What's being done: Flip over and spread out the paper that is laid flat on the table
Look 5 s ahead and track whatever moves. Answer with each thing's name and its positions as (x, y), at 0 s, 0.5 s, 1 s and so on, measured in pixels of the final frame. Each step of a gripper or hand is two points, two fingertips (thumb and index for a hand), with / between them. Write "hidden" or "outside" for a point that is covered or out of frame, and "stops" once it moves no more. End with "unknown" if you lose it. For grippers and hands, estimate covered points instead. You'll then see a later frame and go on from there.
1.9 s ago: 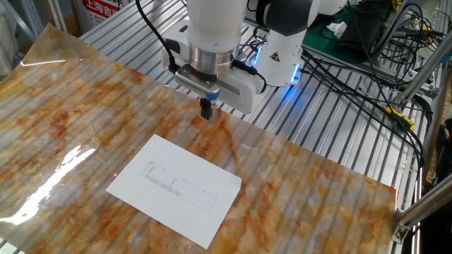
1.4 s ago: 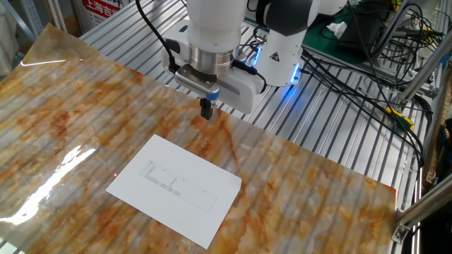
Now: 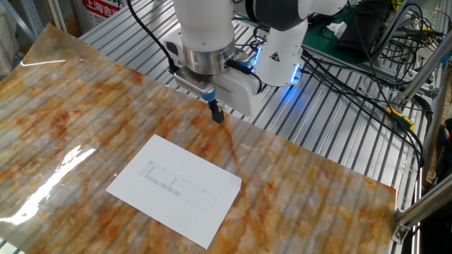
white printed paper sheet: (177, 188) (177, 188) (177, 188) (177, 189) (178, 189) (180, 194) (185, 207) (187, 212) stops
human hand: outside outside (297, 234)/(282, 218) (261, 237)/(249, 219) (226, 241)/(215, 219) (218, 241)/(207, 220) (233, 238)/(222, 221) (239, 237)/(227, 222) stops
gripper: (218, 120)/(218, 120) (231, 128)/(231, 128) (231, 136)/(231, 136) (231, 136)/(231, 136) (230, 136)/(230, 136) (230, 136)/(230, 136) (230, 136)/(230, 136) (230, 136)/(230, 136) (229, 136)/(229, 136) (227, 137)/(227, 137) (224, 141)/(224, 141)

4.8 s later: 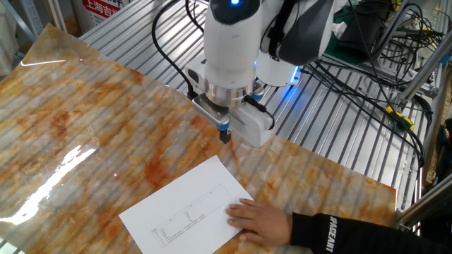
white printed paper sheet: (187, 212) (187, 212) (188, 215) (188, 217) (193, 224) (194, 226) (194, 226) (196, 227) (205, 224) stops
human hand: (239, 238)/(227, 222) (239, 239)/(227, 221) (240, 239)/(226, 221) (240, 239)/(226, 222) (242, 234)/(229, 220) (243, 233)/(230, 220) (244, 232)/(227, 220) (239, 241)/(223, 224) (246, 224)/(233, 212) outside outside
gripper: (225, 139)/(225, 139) (223, 142)/(223, 142) (222, 145)/(222, 145) (221, 148)/(221, 148) (218, 149)/(218, 149) (212, 153)/(212, 153) (210, 154)/(210, 154) (203, 157)/(203, 157) (202, 157)/(202, 157) (199, 158)/(199, 158) (192, 161)/(192, 161)

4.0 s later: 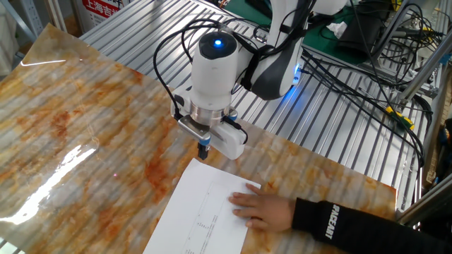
gripper: (202, 157)/(202, 157) (200, 158)/(200, 158) (193, 160)/(193, 160) (191, 161)/(191, 161) (191, 161)/(191, 161) (191, 161)/(191, 161) (191, 161)/(191, 161) (177, 154)/(202, 170) stops

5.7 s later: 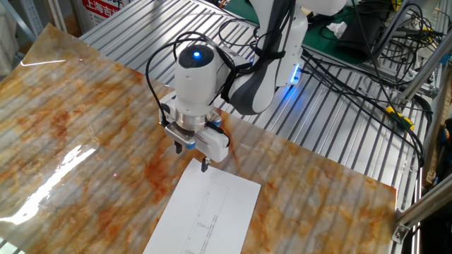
gripper: (180, 154)/(203, 169) (181, 153)/(203, 170) (182, 153)/(203, 170) (182, 154)/(203, 170) (183, 154)/(204, 170) (183, 154)/(204, 170) (183, 154)/(204, 170) (189, 158)/(197, 165) (194, 161)/(194, 161) (194, 157)/(194, 157) (194, 153)/(194, 153)

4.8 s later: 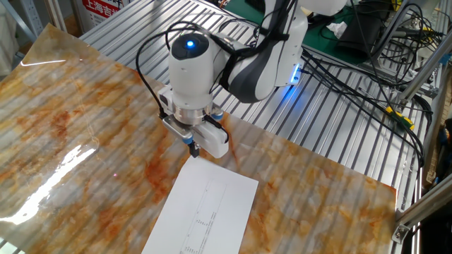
gripper: (194, 156)/(194, 156) (194, 151)/(194, 151) (192, 154)/(192, 154) (193, 154)/(193, 154) (193, 154)/(193, 154) (193, 154)/(193, 154) (182, 146)/(204, 164) (182, 152)/(204, 169) (182, 154)/(202, 171) (184, 153)/(204, 170) (188, 150)/(208, 168)

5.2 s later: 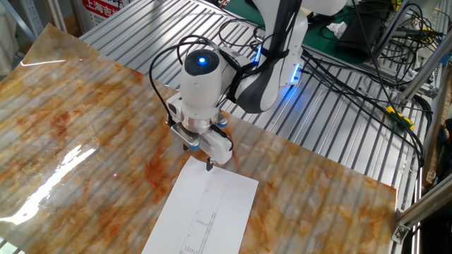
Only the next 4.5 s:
white printed paper sheet: (203, 221) (203, 221) (203, 221) (203, 221) (203, 222) (203, 222) (202, 220) (198, 214) (195, 207) (191, 198)
gripper: (187, 151)/(208, 168) (186, 151)/(206, 169) (185, 152)/(206, 169) (185, 152)/(206, 169) (185, 152)/(206, 169) (191, 157)/(200, 164) (195, 158)/(195, 158) (195, 152)/(195, 152) (193, 147)/(193, 147) (188, 137)/(188, 137)

